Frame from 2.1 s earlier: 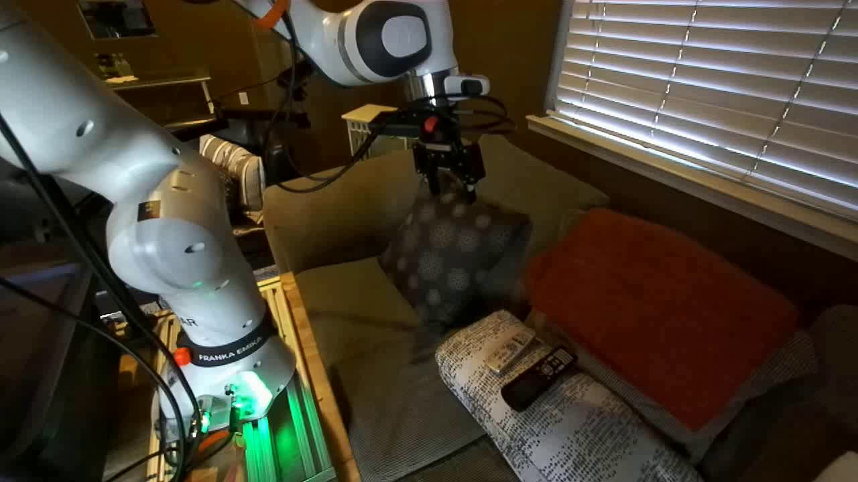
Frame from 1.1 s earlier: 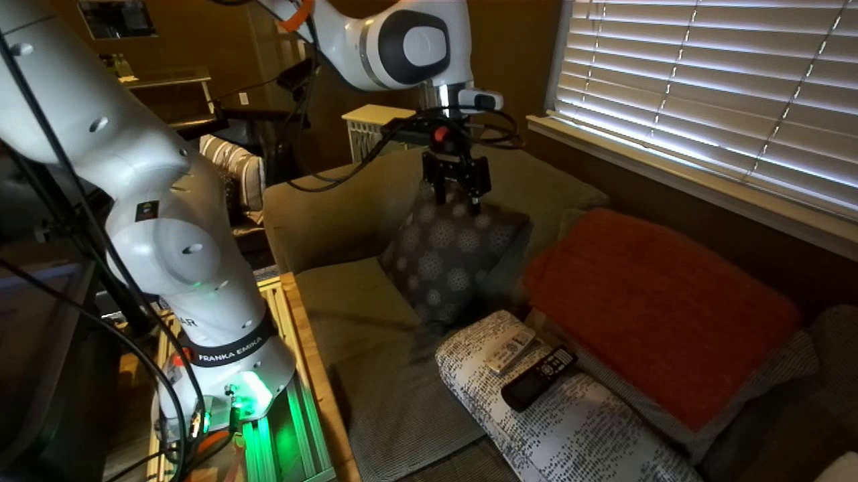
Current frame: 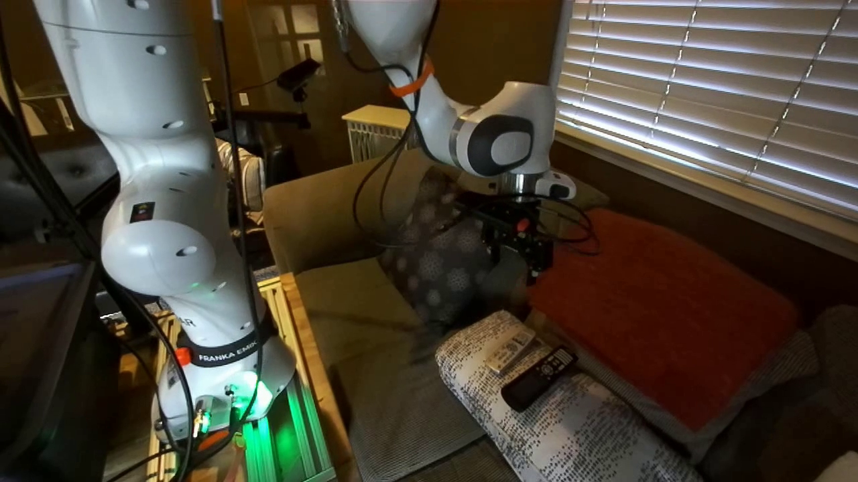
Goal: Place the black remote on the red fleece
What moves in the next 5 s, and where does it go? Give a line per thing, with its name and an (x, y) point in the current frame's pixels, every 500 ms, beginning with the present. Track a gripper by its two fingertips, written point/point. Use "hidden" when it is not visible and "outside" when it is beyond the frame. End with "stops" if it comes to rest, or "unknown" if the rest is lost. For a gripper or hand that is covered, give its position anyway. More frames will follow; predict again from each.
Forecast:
gripper: (531, 282)/(497, 265) (544, 317)/(508, 297) (553, 338)/(517, 315) (547, 342)/(514, 317) (551, 353)/(519, 328) (563, 365)/(532, 339) (563, 378)/(533, 351) (561, 387)/(531, 360) (560, 391)/(531, 364) (555, 389)/(536, 371) (556, 386)/(536, 368)

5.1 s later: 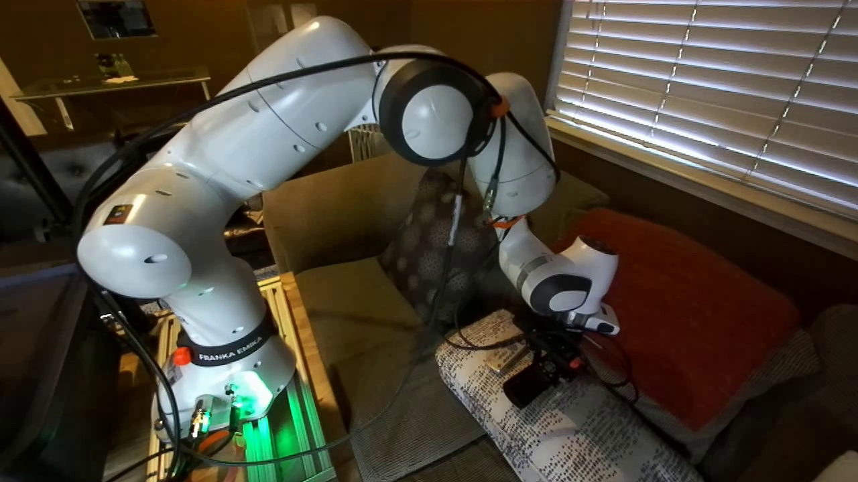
black remote: (540, 375) (544, 355) (548, 326) (557, 274) (562, 245) (565, 231) (577, 210) (591, 195) (599, 191) (605, 198) (611, 205)
gripper: (556, 384)/(536, 367) (562, 367)/(539, 352) (568, 333)/(542, 323) (581, 277)/(552, 270) (590, 227)/(561, 224) (589, 232)/(560, 228) (603, 208)/(574, 203) (620, 193)/(591, 189) (627, 186)/(598, 183) (636, 191)/(608, 189) (636, 205)/(610, 202)

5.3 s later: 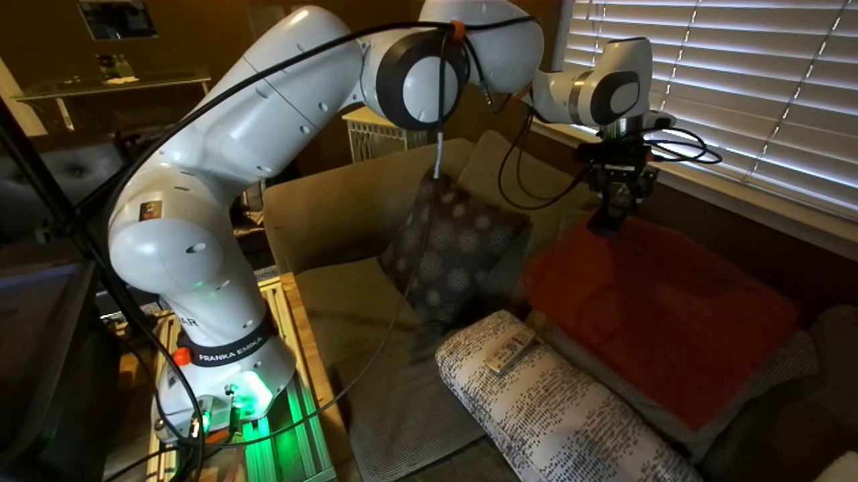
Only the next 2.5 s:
black remote: (614, 209) (616, 218) (616, 224) stops
gripper: (635, 210)/(609, 207) (636, 219)/(611, 216) (635, 225)/(610, 222) (637, 228)/(606, 224) (640, 227)/(603, 222) (644, 213)/(606, 208)

